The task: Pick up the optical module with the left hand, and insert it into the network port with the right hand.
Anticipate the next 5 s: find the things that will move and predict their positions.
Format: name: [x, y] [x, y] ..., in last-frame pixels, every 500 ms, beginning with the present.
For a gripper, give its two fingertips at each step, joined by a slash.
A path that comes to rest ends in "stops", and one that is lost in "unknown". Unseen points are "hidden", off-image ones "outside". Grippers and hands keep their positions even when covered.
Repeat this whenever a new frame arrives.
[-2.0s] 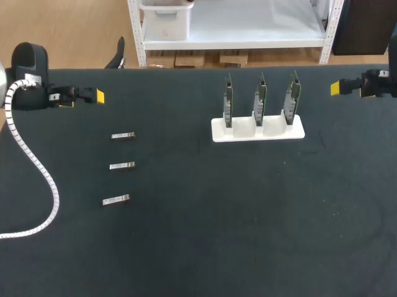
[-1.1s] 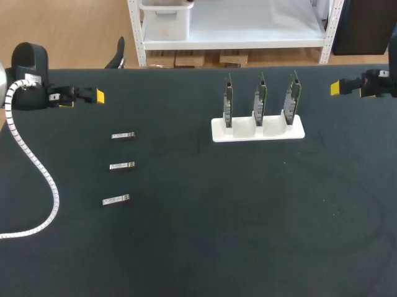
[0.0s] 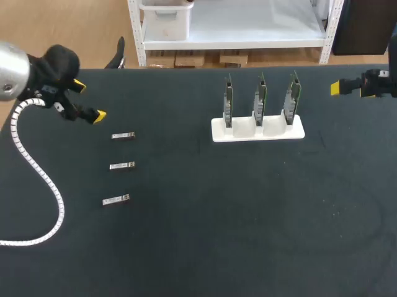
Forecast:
silver optical module: [123, 135] [123, 135] [123, 135] [123, 135] [123, 135] [123, 135] [123, 135] [123, 135] [123, 135] [123, 135] [130, 108]
robot's left gripper: [82, 90]/[101, 115] [91, 89]/[101, 117] [94, 96]/[99, 126] [105, 106]/[105, 136] [108, 114]/[110, 141] [110, 119]/[113, 145] [113, 122]/[116, 148] [115, 126]/[116, 152] [114, 125]/[116, 150] [116, 133]/[116, 142] [117, 135]/[117, 138]

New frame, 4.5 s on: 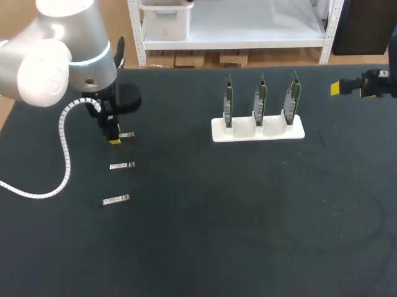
silver optical module: [123, 135] [130, 108] [137, 81] [135, 59] [165, 47] [195, 48] [222, 51] [226, 55] [229, 57] [231, 60] [231, 61]
robot's left gripper: [116, 133]/[116, 142] [117, 135]/[117, 138] [127, 92]/[128, 95] [128, 60]/[129, 63] [156, 55]/[157, 58] [199, 54]/[200, 57] [220, 59]/[221, 62] [223, 63]/[224, 66] [226, 65]/[227, 68] [228, 70]/[229, 72] [229, 71]/[230, 73]

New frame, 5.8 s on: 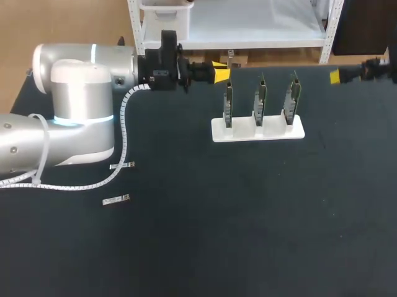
robot's right gripper: [333, 81]/[360, 78] [307, 64]/[327, 49] [298, 64]/[309, 48] [285, 76]/[286, 51] [265, 70]/[265, 48] [252, 68]/[247, 48] [245, 68]/[241, 50] [238, 70]/[235, 50] [235, 68]/[231, 48] [230, 66]/[225, 47] [230, 63]/[227, 52]

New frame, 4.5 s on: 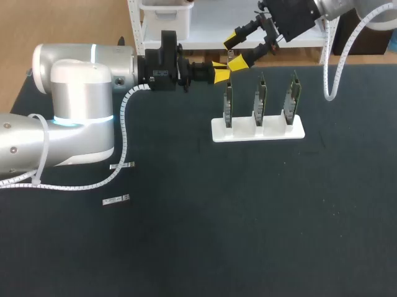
silver optical module: [230, 61] [230, 61] [230, 62] [233, 64] [236, 66] [237, 66] [237, 66] [237, 66] [235, 67] [232, 71] [230, 75]
robot's left gripper: [227, 71]/[228, 73] [227, 71]/[228, 73] [227, 71]/[228, 73] [224, 62]/[230, 79] [212, 61]/[219, 82] [208, 68]/[215, 90] [207, 72]/[212, 93] stops
robot's right gripper: [230, 66]/[225, 47] [230, 63]/[227, 52] [229, 59]/[229, 56] [232, 59]/[231, 56] [236, 60]/[236, 57] [237, 60]/[237, 57] [238, 59]/[237, 56] [238, 59]/[237, 56] [236, 60]/[235, 57] [232, 64]/[232, 61] [231, 69]/[230, 65]

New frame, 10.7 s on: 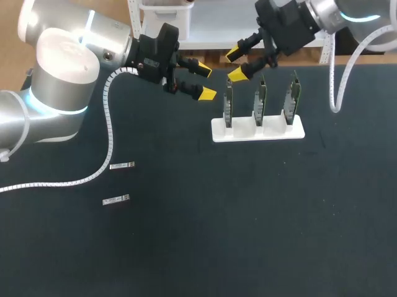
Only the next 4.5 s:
robot's right gripper: [231, 76]/[229, 59] [240, 71]/[237, 53] [235, 65]/[235, 63] [230, 69]/[230, 69] [228, 73]/[228, 73] [227, 77]/[227, 77] [227, 78]/[227, 78] [226, 75]/[226, 75] [257, 64]/[257, 64] [274, 66]/[274, 66]

